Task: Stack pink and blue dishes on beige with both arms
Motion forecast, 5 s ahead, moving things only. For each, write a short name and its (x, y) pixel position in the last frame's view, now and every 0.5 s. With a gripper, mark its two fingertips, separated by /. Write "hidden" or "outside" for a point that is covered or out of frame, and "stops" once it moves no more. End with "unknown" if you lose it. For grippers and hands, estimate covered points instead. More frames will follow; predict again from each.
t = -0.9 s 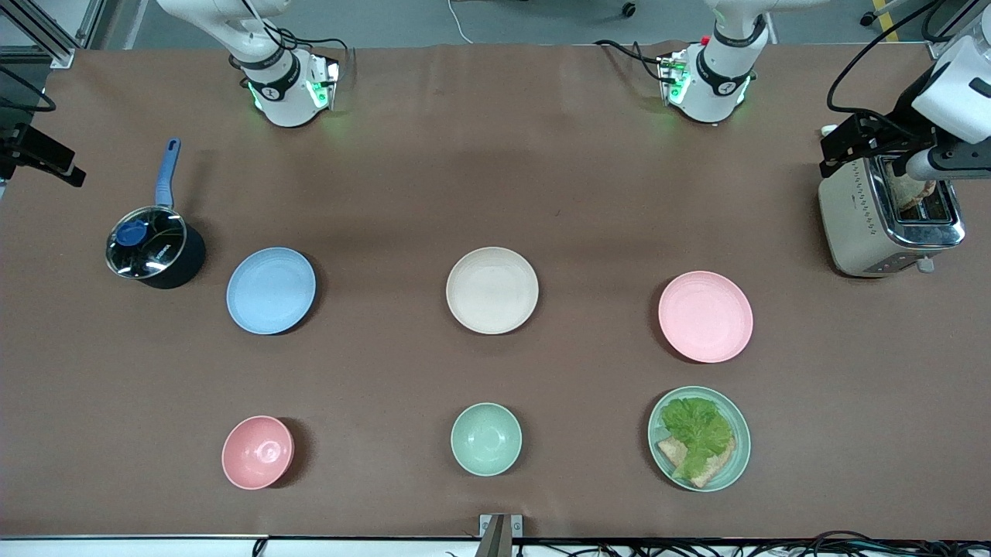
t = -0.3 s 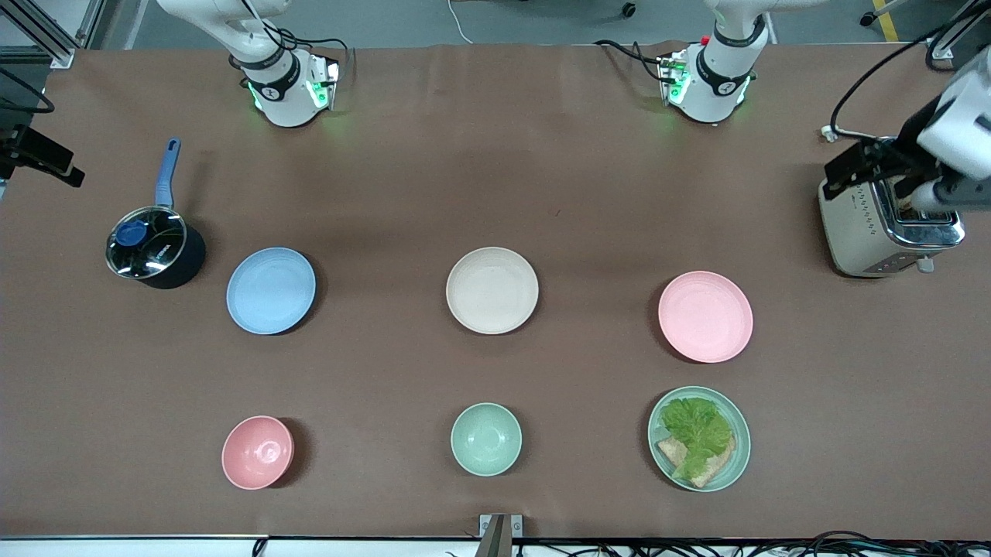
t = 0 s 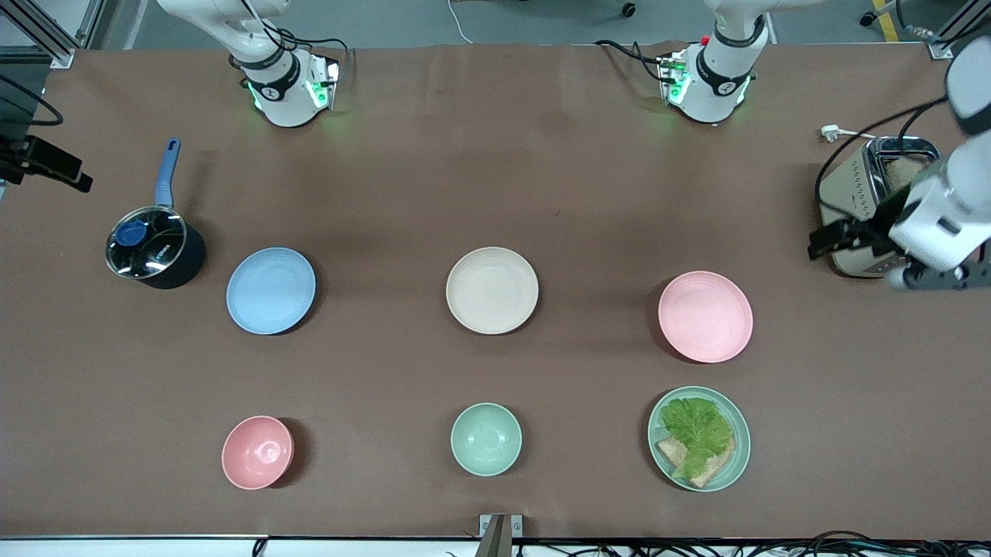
blue plate: (271, 291) (271, 291) (271, 291) (271, 291) (271, 291) (260, 292) (238, 295) (222, 297) (302, 302) (373, 302) (437, 292)
pink plate: (705, 316) (705, 316) (705, 316) (705, 316) (705, 316) (671, 310) (605, 299) (542, 289) (520, 292) (500, 292) (497, 289)
robot's left gripper: (812, 254)/(870, 252) (767, 306)/(813, 304) (753, 321)/(790, 322) (740, 320)/(766, 320) (738, 318)/(757, 319) (744, 319)/(746, 319) (708, 318)/(710, 319) (587, 281)/(589, 281) (550, 283)/(552, 283) (539, 290)/(553, 288) (629, 342)/(675, 327)
robot's right gripper: (25, 179)/(88, 186) (103, 256)/(155, 260) (160, 297)/(203, 295) (192, 302)/(227, 295) (220, 297)/(245, 290) (238, 289)/(240, 288) (198, 293)/(200, 292) (176, 290)/(179, 290) (271, 299)/(273, 299) (329, 290)/(331, 290) (395, 278)/(398, 279)

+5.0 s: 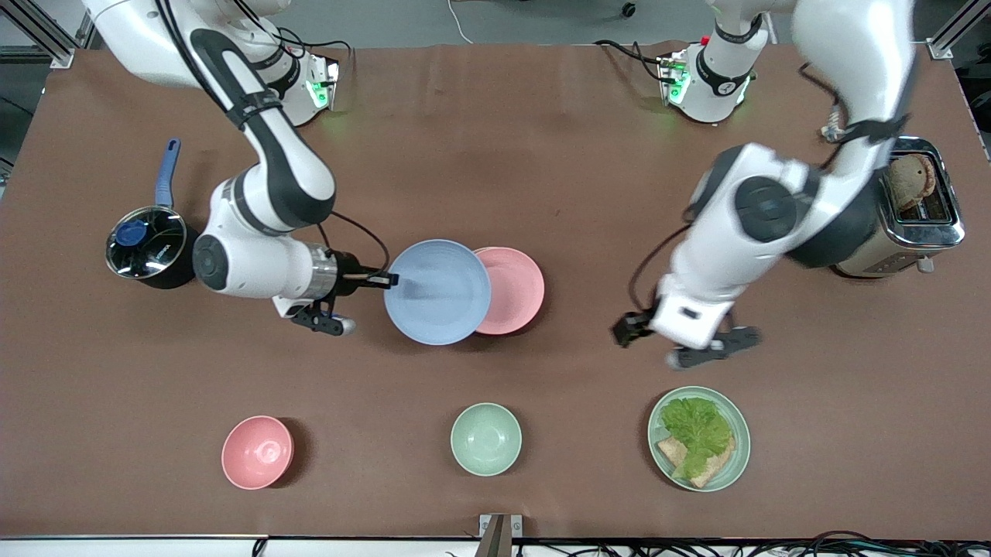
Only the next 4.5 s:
blue plate: (437, 292) (479, 286) (491, 286) stops
robot's left gripper: (629, 342)/(675, 327) (747, 298)/(807, 286) (810, 228)/(881, 223) (849, 190)/(920, 189) (841, 186)/(911, 185) (839, 188)/(907, 186) (839, 188)/(908, 187) (839, 188)/(907, 187) (843, 188)/(912, 186) (849, 191)/(920, 189)
robot's right gripper: (395, 278)/(398, 279) (438, 273)/(440, 273) (451, 274)/(454, 274) (447, 272)/(464, 274) (362, 277)/(400, 281) (153, 267)/(201, 280) (23, 201)/(83, 211) (12, 192)/(75, 202) (5, 189)/(71, 198) (2, 187)/(68, 195)

